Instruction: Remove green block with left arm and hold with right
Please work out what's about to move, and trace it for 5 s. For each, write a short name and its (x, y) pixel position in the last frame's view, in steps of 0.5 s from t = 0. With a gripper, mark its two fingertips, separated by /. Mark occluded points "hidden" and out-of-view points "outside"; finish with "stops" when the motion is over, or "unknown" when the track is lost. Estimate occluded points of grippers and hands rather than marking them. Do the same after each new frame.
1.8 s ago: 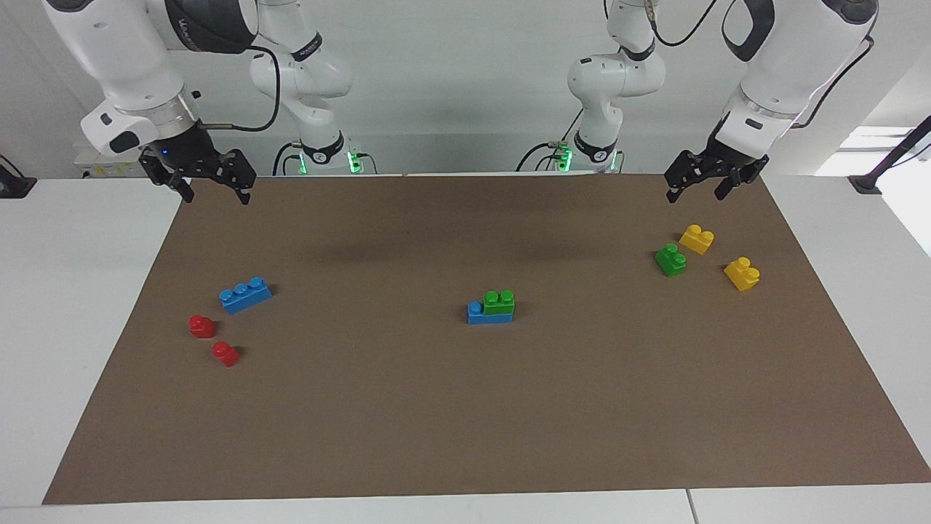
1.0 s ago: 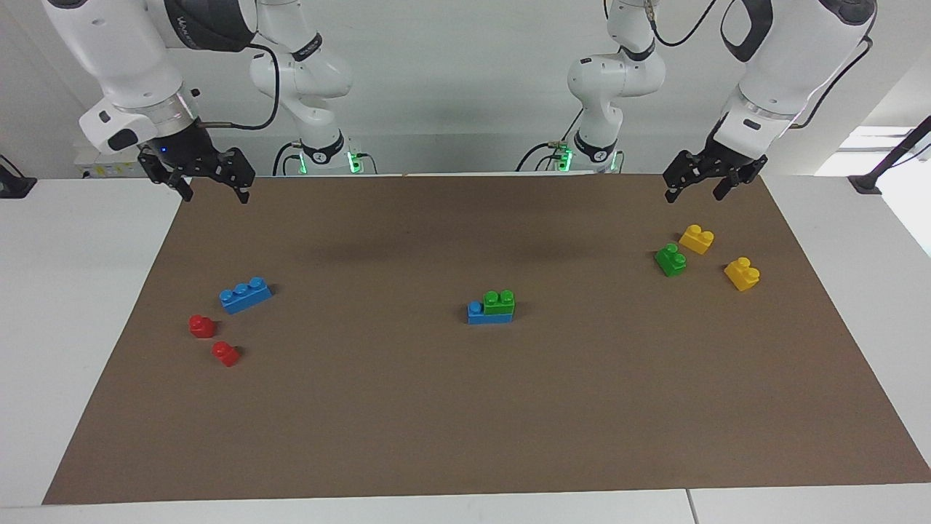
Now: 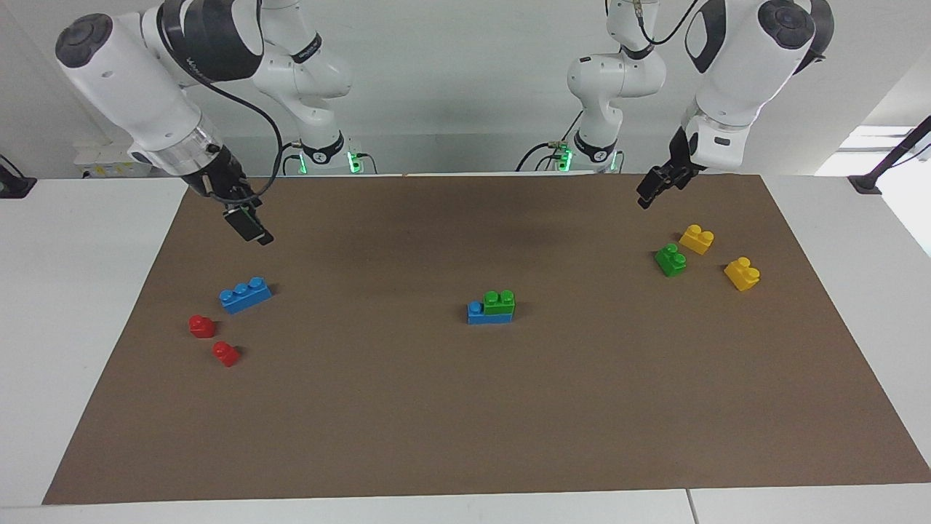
robot's left gripper: (647, 205)/(680, 187) (610, 215)/(628, 187) (571, 224)/(578, 194) (545, 251)/(544, 219) (533, 274)/(529, 241) (525, 289)/(519, 255) (512, 301)/(505, 266) (508, 306)/(500, 271) (505, 310)/(496, 276) stops
robot's right gripper: (257, 207)/(268, 240) (329, 244)/(330, 283) (390, 258)/(386, 298) (432, 263)/(429, 300) (452, 257)/(451, 292) (458, 273)/(457, 306) (463, 283)/(461, 317) (470, 289)/(469, 322) (475, 295)/(474, 328) stops

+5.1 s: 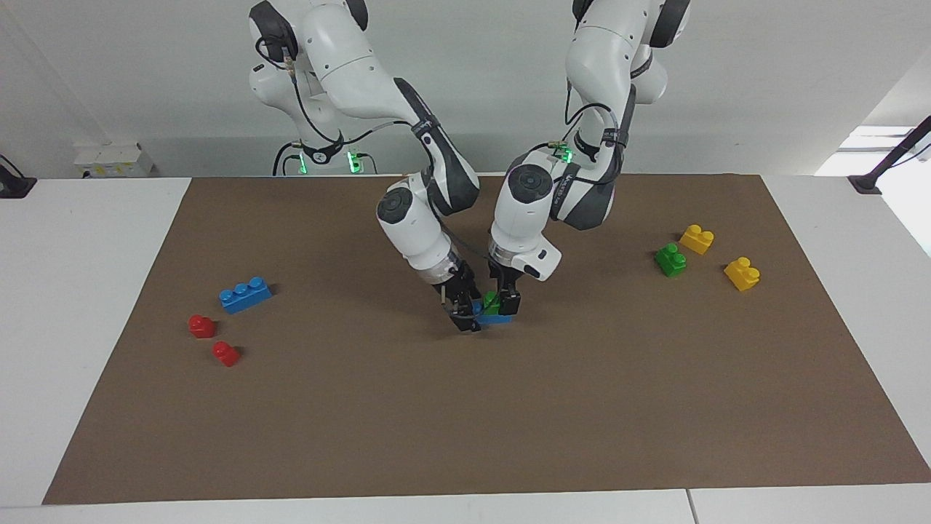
green block: (496, 303) (496, 304) (496, 304) (496, 304) (510, 285) (550, 273) (617, 275) (670, 278) (681, 292) (681, 305) (680, 311)
long blue block: (490, 314) (490, 317) (490, 317) (490, 317) (490, 317) (466, 314) (364, 314) (287, 318) (282, 333) stops
robot's left gripper: (503, 314)/(494, 280) (504, 315)/(495, 281) (503, 316)/(497, 293) (503, 314)/(500, 301) (517, 292)/(513, 279) (549, 280)/(547, 267) (620, 289)/(624, 276) (674, 287)/(682, 277) (685, 302)/(692, 293) (687, 318)/(690, 307) (686, 324)/(689, 313)
robot's right gripper: (479, 301)/(478, 330) (479, 314)/(479, 326) (479, 314)/(479, 326) (479, 314)/(479, 326) (480, 315)/(480, 326) (471, 314)/(472, 326) (353, 313)/(353, 327) (270, 318)/(269, 332) (274, 335)/(273, 348) stops

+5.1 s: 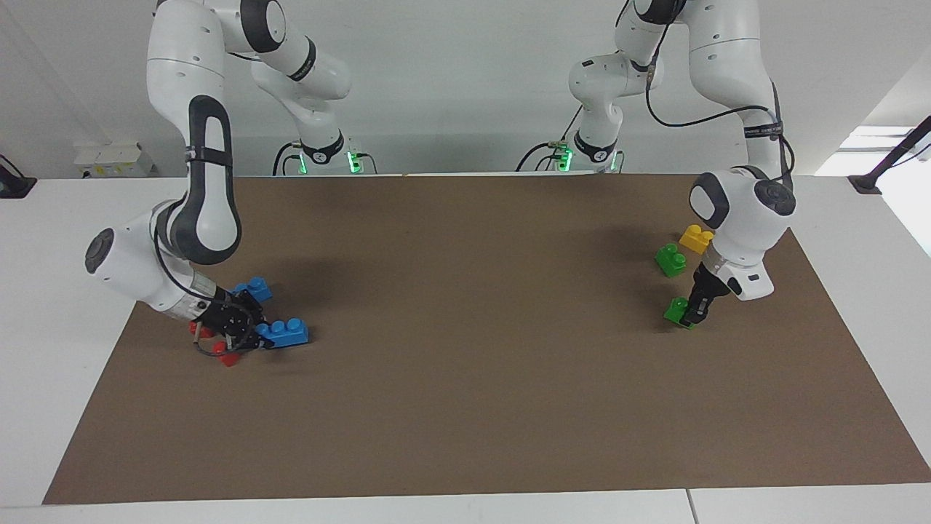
robot's left gripper: (686, 324)/(689, 313) (686, 331)/(693, 303) (708, 319)/(719, 292) (710, 280)/(744, 264) (698, 246)/(741, 239) (698, 235)/(742, 229) (686, 228)/(730, 222) (684, 218)/(729, 213) stops
robot's right gripper: (271, 334)/(270, 347) (268, 328)/(264, 354) (255, 309)/(248, 346) (217, 299)/(223, 330) (190, 256)/(232, 268) (222, 202)/(275, 203) (212, 201)/(267, 198) (207, 201)/(263, 197) stops

